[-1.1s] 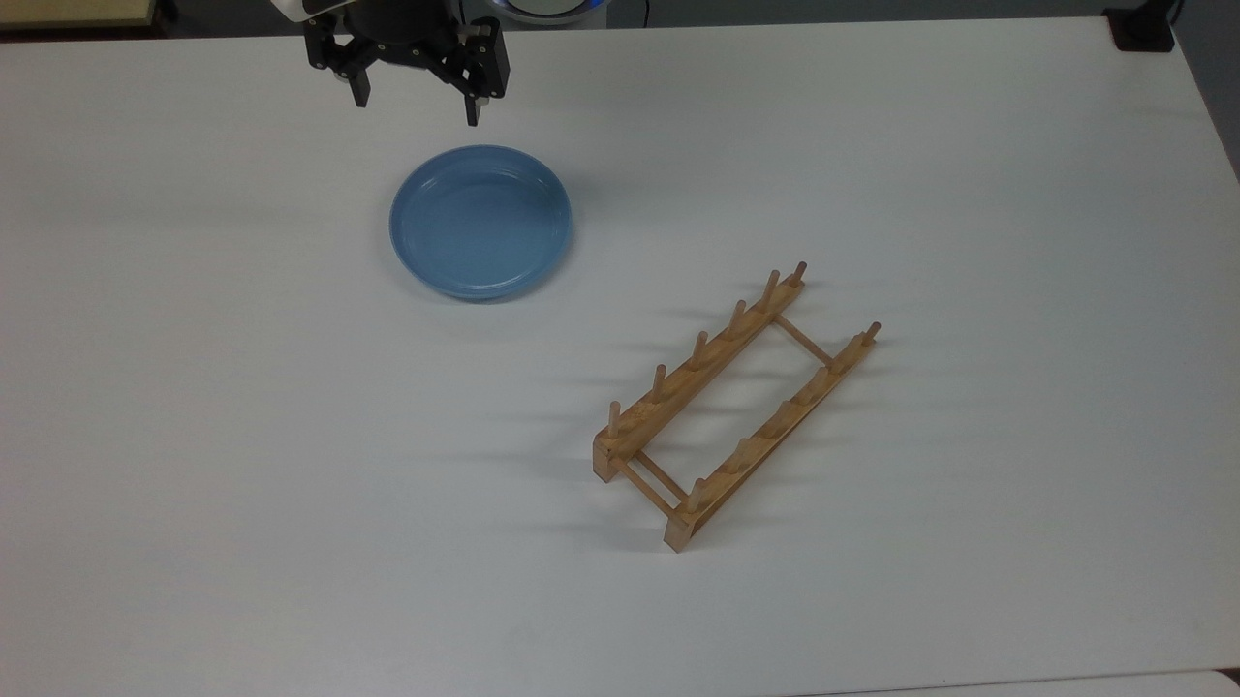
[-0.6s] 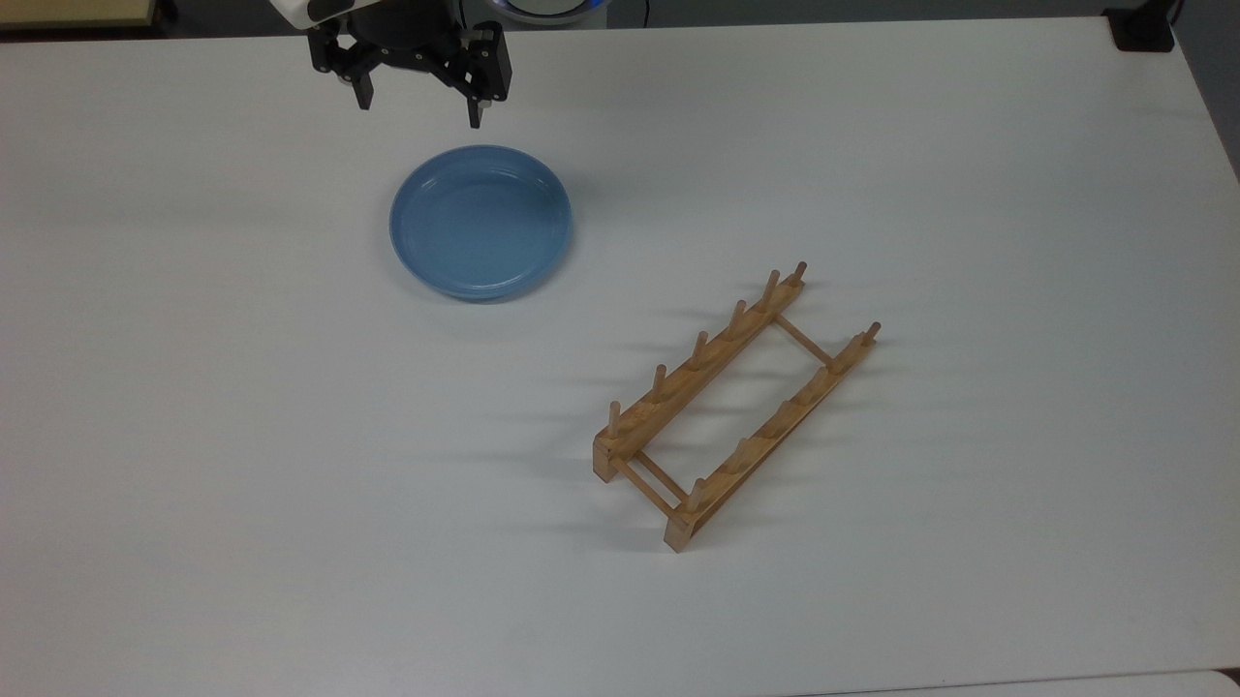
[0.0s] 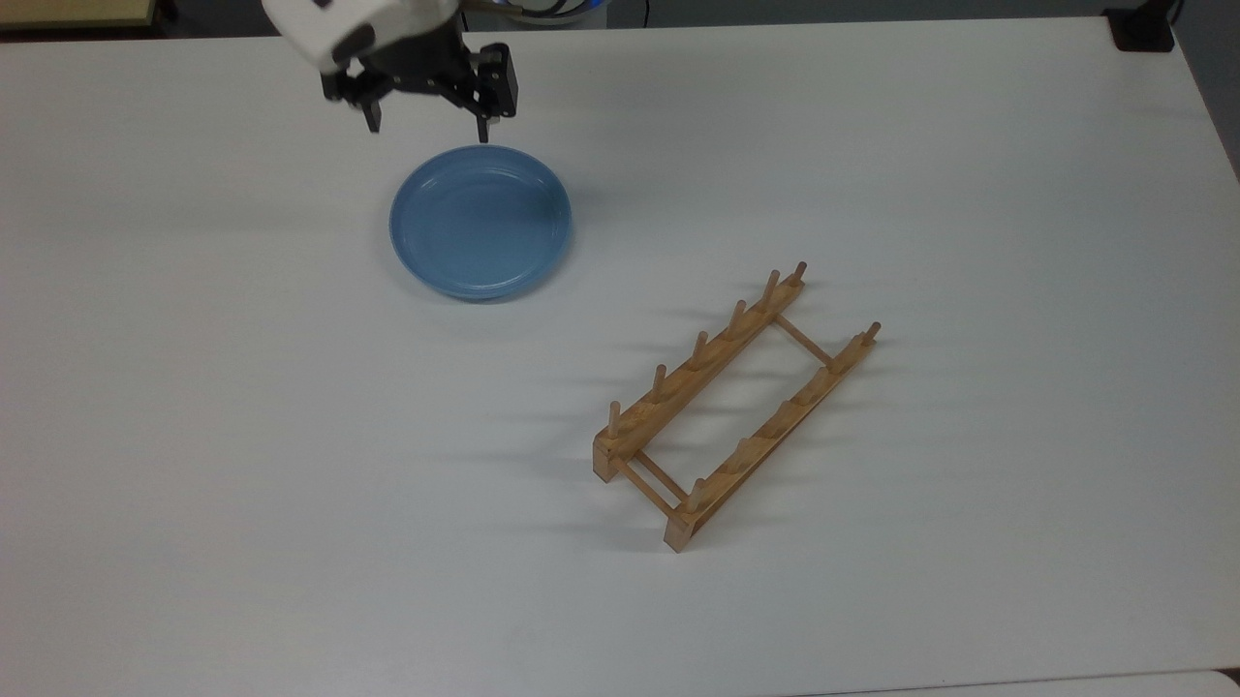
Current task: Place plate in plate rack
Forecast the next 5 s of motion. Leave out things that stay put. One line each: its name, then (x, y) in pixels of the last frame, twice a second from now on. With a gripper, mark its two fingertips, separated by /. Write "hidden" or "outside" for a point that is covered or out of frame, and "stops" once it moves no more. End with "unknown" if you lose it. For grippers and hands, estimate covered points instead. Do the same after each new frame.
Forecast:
blue plate: (480, 223) (480, 223) (480, 223) (484, 222) (493, 227) (503, 241) (482, 252) (447, 256) (449, 262) (598, 284) (715, 302)
gripper: (381, 128)/(480, 138) (375, 212)/(465, 206) (387, 256)/(458, 247) (397, 277)/(455, 268) (418, 272)/(436, 267) (420, 270)/(431, 267) (391, 265)/(397, 264) (329, 249)/(335, 248) (287, 221)/(295, 221) (512, 221)/(518, 223) (636, 247)/(641, 249)

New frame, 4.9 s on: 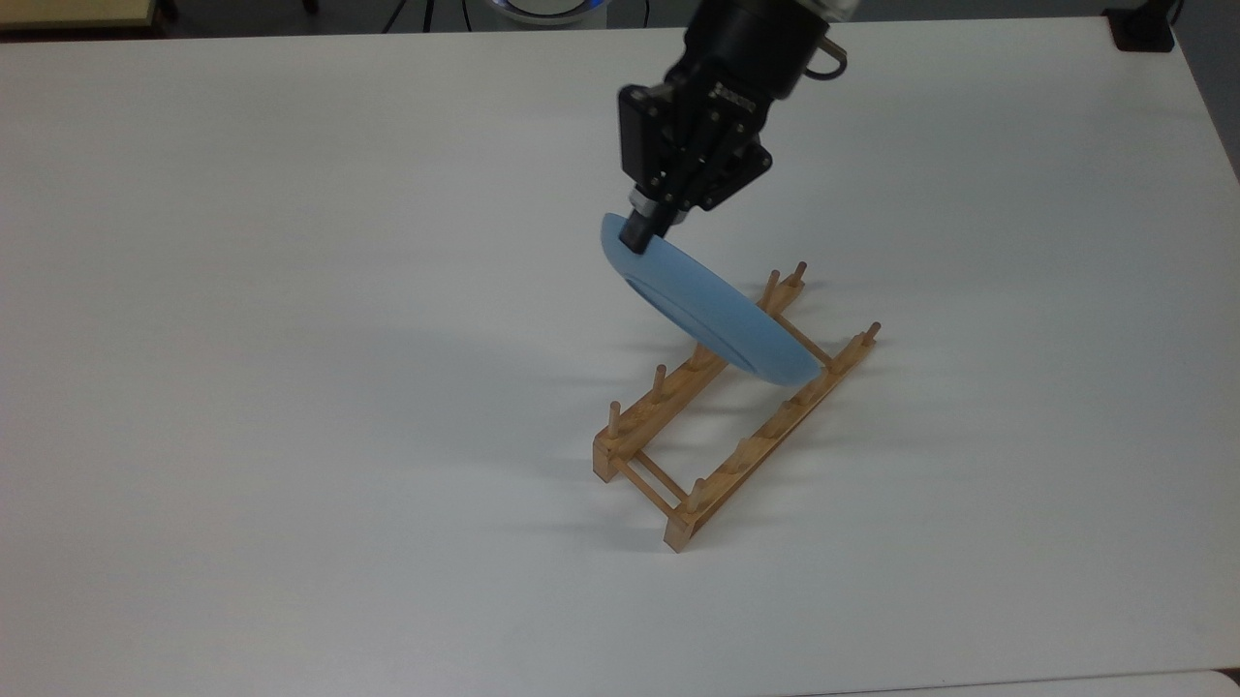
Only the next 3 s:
blue plate: (711, 300) (736, 313) (746, 328) (754, 335) stops
gripper: (628, 243)/(633, 244) (676, 270)/(681, 271) (705, 284)/(714, 287) (698, 269)/(767, 286) (719, 216)/(826, 225) (566, 116)/(669, 130) (461, 102)/(565, 104)

